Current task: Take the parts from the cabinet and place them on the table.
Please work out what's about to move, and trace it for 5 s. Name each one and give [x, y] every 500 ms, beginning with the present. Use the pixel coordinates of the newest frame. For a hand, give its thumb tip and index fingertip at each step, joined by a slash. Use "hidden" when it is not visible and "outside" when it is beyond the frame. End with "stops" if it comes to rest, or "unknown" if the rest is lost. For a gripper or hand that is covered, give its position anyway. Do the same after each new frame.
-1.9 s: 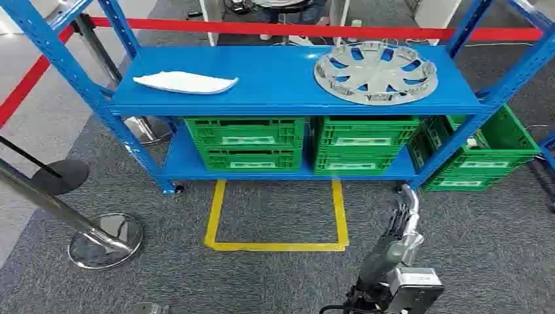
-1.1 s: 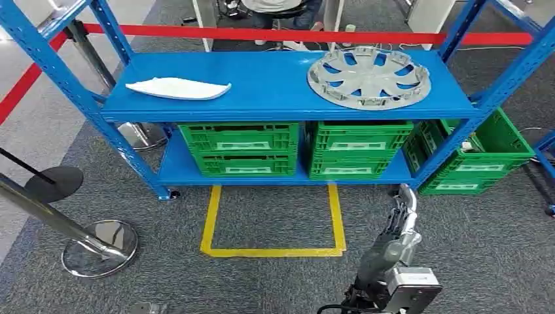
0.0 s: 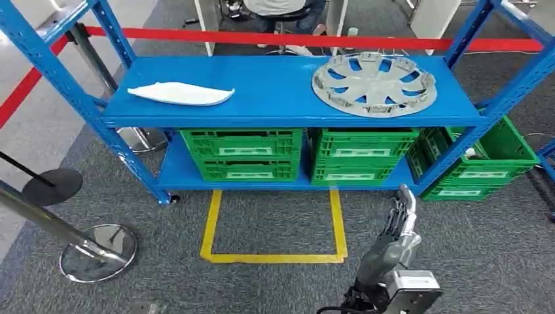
silver plastic hubcap: [374, 85] [361, 85] [372, 90] [372, 92] [370, 95] [374, 99] [378, 103] [377, 107] [374, 111] [372, 115] [381, 124]
right robot hand: [390, 249]/[402, 186] [388, 249]/[400, 185] [387, 252]/[398, 186] [385, 252]/[395, 186] [383, 253]/[394, 186] [383, 253]/[394, 186] [383, 254]/[394, 186] [383, 254]/[393, 186] stops

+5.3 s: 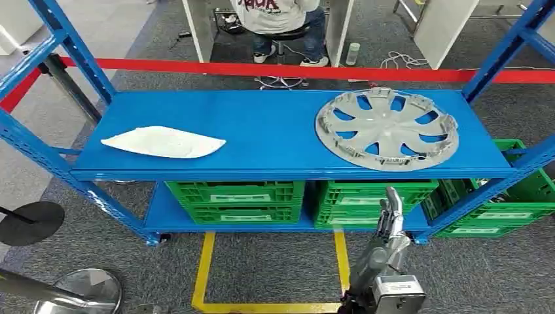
silver plastic hubcap: [387, 129] [375, 132] [376, 133] [378, 135] [387, 137] [383, 137] [387, 137] [385, 137] [383, 138] [384, 138] [397, 138]
right robot hand: [377, 255]/[389, 188] [376, 252]/[388, 185] [365, 252]/[383, 183] [352, 250]/[371, 180] [317, 224]/[321, 165] [308, 183]/[312, 142] [332, 163]/[341, 127] [348, 164]/[355, 129] [351, 172]/[354, 139] [359, 170]/[359, 146] [370, 167]/[372, 150]

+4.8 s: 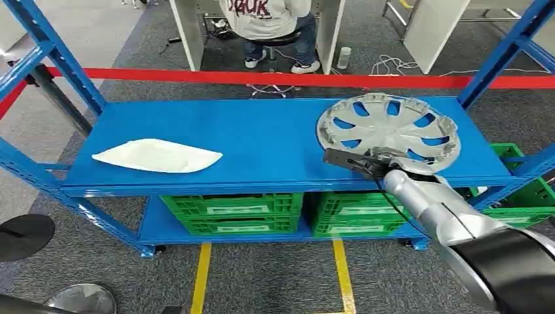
silver plastic hubcap: [388, 136] [409, 141] [419, 146] [420, 148] [411, 139] [400, 118] [403, 103] [403, 87] [396, 68] [377, 76] [390, 102]
right robot hand: [364, 167]/[367, 150] [379, 166]/[381, 151] [381, 166]/[384, 151] [380, 166]/[382, 152] [374, 161]/[378, 147] [368, 145]/[376, 132] [365, 127]/[379, 117] [365, 121]/[384, 112] [366, 124]/[389, 114] [350, 145]/[388, 139] [343, 178]/[385, 173]

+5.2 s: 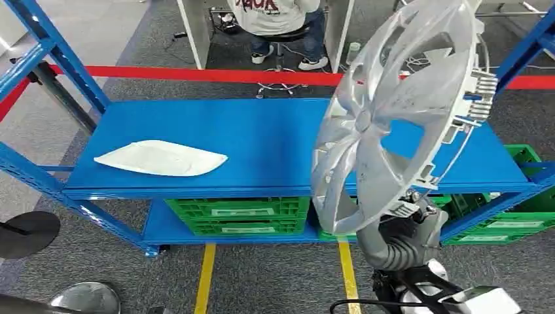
silver plastic hubcap: [395, 113] [356, 128] [343, 134] [330, 139] [334, 138] [336, 138] [335, 140] [327, 144] [328, 148] [333, 151] [352, 148]
right robot hand: [340, 192]/[383, 186] [339, 206]/[376, 198] [324, 206]/[359, 198] [323, 206]/[356, 198] [323, 209]/[355, 200] [325, 207]/[356, 198] [324, 209]/[355, 200] [322, 213]/[355, 204] [324, 218]/[357, 209] [327, 222]/[359, 212] [333, 220]/[363, 210]

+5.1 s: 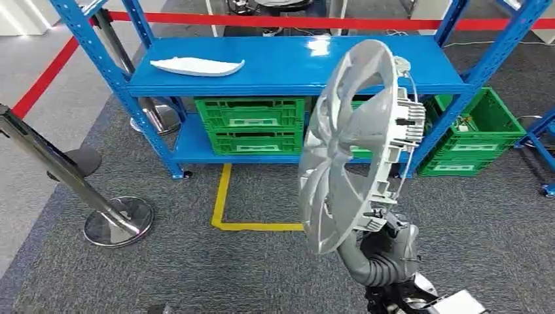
silver plastic hubcap: [356, 147] [349, 151] [369, 148] [372, 146] [396, 141] [421, 136] [436, 134] [434, 136] [433, 139] [441, 142] [448, 145]
right robot hand: [335, 219]/[364, 210] [335, 222]/[366, 213] [343, 221]/[373, 212] [347, 220]/[379, 212] [355, 214]/[386, 208] [364, 208]/[394, 203] [370, 204]/[400, 200] [372, 203]/[401, 199] [374, 202]/[403, 197] [377, 201]/[405, 196] [380, 200]/[408, 196]

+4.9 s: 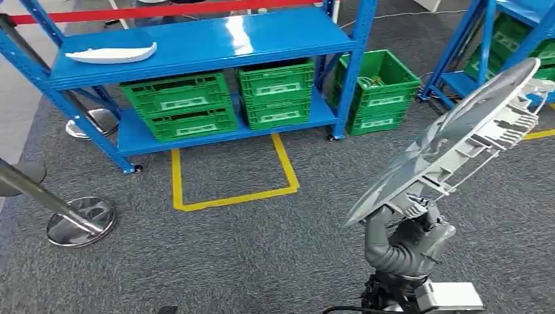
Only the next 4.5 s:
silver plastic hubcap: [448, 145] [448, 144] [447, 144] [456, 147] [466, 151] [467, 152] [468, 152] [468, 150] stops
right robot hand: [380, 200]/[408, 196] [381, 201]/[408, 197] [382, 201]/[409, 198] [387, 208]/[415, 204] [395, 216]/[422, 213] [397, 217]/[425, 213] [400, 217]/[428, 214] stops

